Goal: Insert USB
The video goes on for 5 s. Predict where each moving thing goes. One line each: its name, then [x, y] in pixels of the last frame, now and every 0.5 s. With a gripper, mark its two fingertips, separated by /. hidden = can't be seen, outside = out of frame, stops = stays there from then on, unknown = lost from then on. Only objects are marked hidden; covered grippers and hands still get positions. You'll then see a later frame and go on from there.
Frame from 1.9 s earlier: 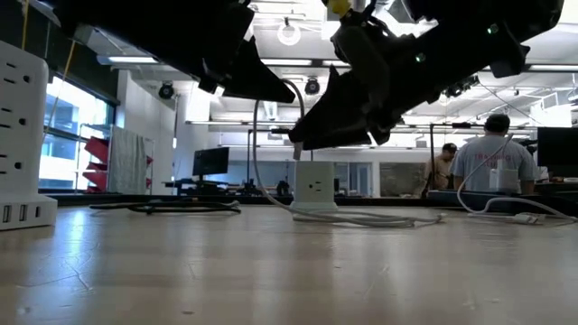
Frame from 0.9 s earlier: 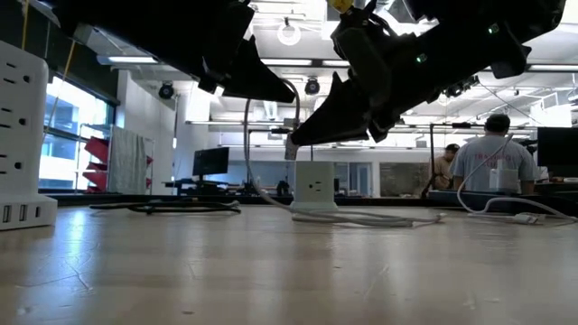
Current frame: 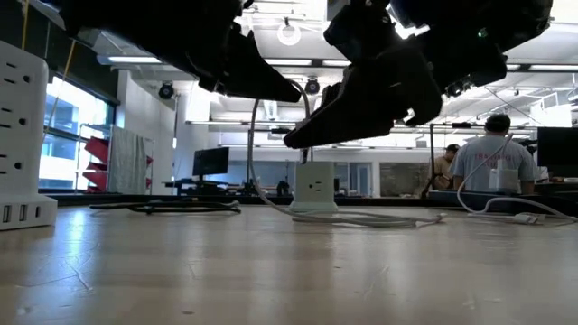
white USB cable: [317, 187] [318, 187] [330, 183] [344, 184] [355, 190] [361, 191] [354, 168] [351, 164] [351, 165] [347, 165] [340, 163]
robot's left gripper: [298, 97]/[298, 97] [298, 97]/[298, 97] [298, 96]/[298, 96] [261, 66]/[261, 66] [247, 68]/[248, 69] [243, 77]/[244, 78] [264, 88]/[266, 89] [286, 57]/[296, 57] [295, 62]/[305, 64] [301, 62]/[302, 62] [303, 62]/[303, 62]
robot's right gripper: [289, 144]/[285, 143] [288, 145]/[287, 146] [293, 151]/[294, 152] [332, 104]/[332, 104] [313, 143]/[313, 143] [301, 146]/[301, 146] [281, 50]/[281, 50] [283, 36]/[284, 36] [289, 49]/[289, 49] [288, 49]/[288, 49] [282, 44]/[289, 53]

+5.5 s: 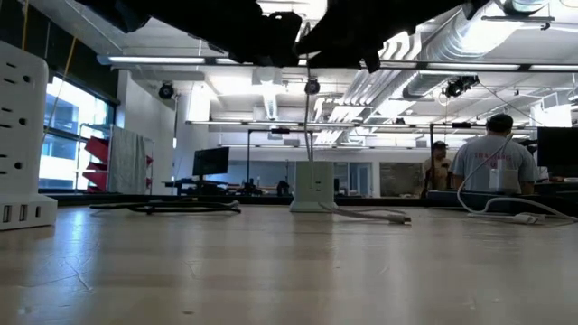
robot's left gripper: [296, 61]/[296, 61] [294, 62]/[294, 62] [293, 62]/[293, 62] [293, 63]/[293, 63] [291, 65]/[291, 65] [285, 66]/[285, 66] stops
robot's right gripper: [296, 52]/[306, 65] [292, 43]/[303, 56] [291, 49]/[298, 59] [281, 54]/[288, 64] [285, 58]/[290, 64] [289, 58]/[290, 59] [281, 46]/[293, 61] [279, 55]/[288, 66] [274, 57]/[283, 67] [279, 61]/[280, 63] [280, 61]/[281, 63]

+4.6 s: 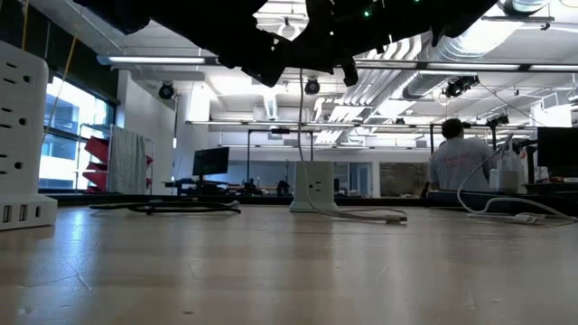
white USB cable: [331, 166] [338, 166] [344, 165] [344, 165] [345, 165] [345, 165] [343, 165] [340, 166] [347, 174] [347, 180] [346, 179]
robot's left gripper: [282, 67]/[282, 67] [282, 67]/[283, 67] [268, 69]/[272, 72] [292, 82]/[299, 86] [296, 69]/[308, 74] [302, 73]/[305, 74] [303, 72]/[304, 72] [311, 60]/[311, 60] [306, 87]/[306, 87] [306, 97]/[306, 97] [307, 94]/[307, 94]
robot's right gripper: [279, 61]/[281, 63] [281, 61]/[283, 62] [302, 64]/[302, 64] [300, 59]/[300, 60] [302, 63]/[303, 63] [302, 62]/[302, 63] [300, 60]/[302, 65] [316, 86]/[315, 86] [348, 85]/[333, 72] [336, 62]/[333, 58] [314, 70]/[316, 82]

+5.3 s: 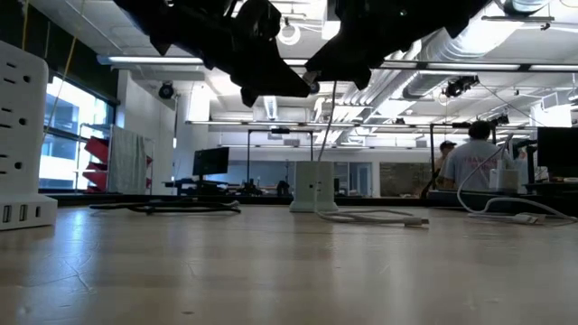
white USB cable: [346, 179] [356, 185] [366, 191] [374, 196] stops
robot's left gripper: [307, 94]/[307, 94] [307, 95]/[307, 95] [242, 152]/[243, 153] [176, 123]/[176, 124] [174, 119]/[175, 119] [181, 100]/[182, 100] [200, 78]/[201, 79] [205, 75]/[206, 75] [206, 75]/[206, 75] [211, 72]/[212, 72] [218, 88]/[218, 88]
robot's right gripper: [306, 70]/[307, 79] [307, 76]/[307, 77] [331, 100]/[331, 100] [322, 143]/[322, 143] [322, 141]/[322, 141] [331, 142]/[331, 142] [325, 146]/[325, 146] [324, 149]/[324, 149] [328, 153]/[328, 153] [323, 150]/[323, 150] [318, 154]/[318, 154]

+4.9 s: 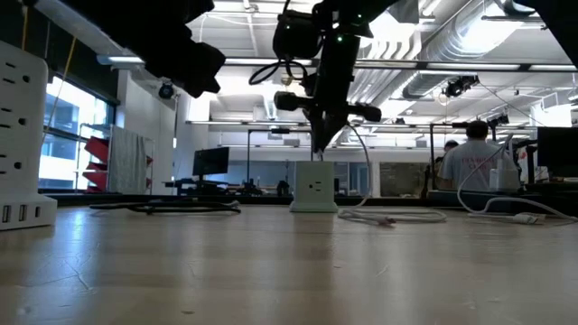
robot's right gripper: [318, 155]/[318, 155] [321, 148]/[321, 148] [319, 138]/[319, 138] [317, 146]/[317, 146] [326, 148]/[326, 148] [321, 148]/[321, 148] [323, 150]/[323, 150] [320, 151]/[320, 151] [321, 157]/[321, 157] [322, 152]/[322, 152] [326, 146]/[326, 146]

